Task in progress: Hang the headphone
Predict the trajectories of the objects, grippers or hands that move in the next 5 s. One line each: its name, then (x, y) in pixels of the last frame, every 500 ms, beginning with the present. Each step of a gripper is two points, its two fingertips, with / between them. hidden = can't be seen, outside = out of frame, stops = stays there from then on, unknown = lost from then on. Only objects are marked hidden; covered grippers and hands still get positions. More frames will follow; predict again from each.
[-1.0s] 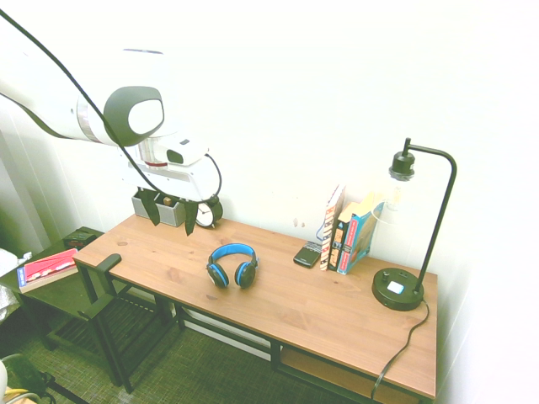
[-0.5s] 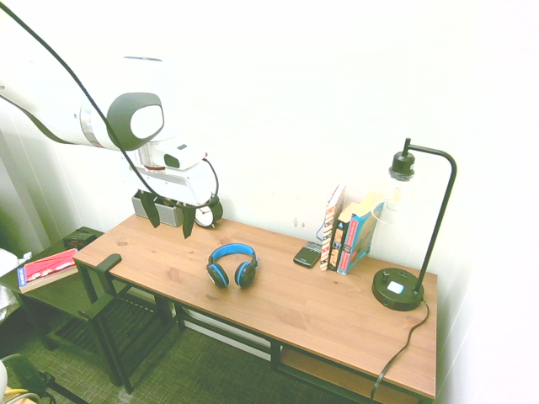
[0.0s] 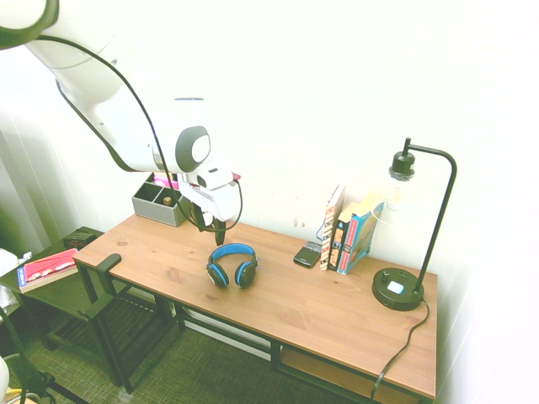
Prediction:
blue and black headphones: (232, 266) (232, 266) (233, 266) (234, 268) (234, 266) (207, 217) (130, 220) (91, 267) (70, 309) (83, 326) (91, 332)
gripper: (219, 242)/(203, 229) (232, 252)/(217, 239) (231, 256)/(220, 244) (230, 255)/(224, 249) (226, 249)/(224, 248) (201, 199)/(201, 199) (112, 193)/(112, 193) (51, 252)/(51, 252) (51, 294)/(51, 294) (64, 308)/(64, 308) (69, 306)/(66, 306)

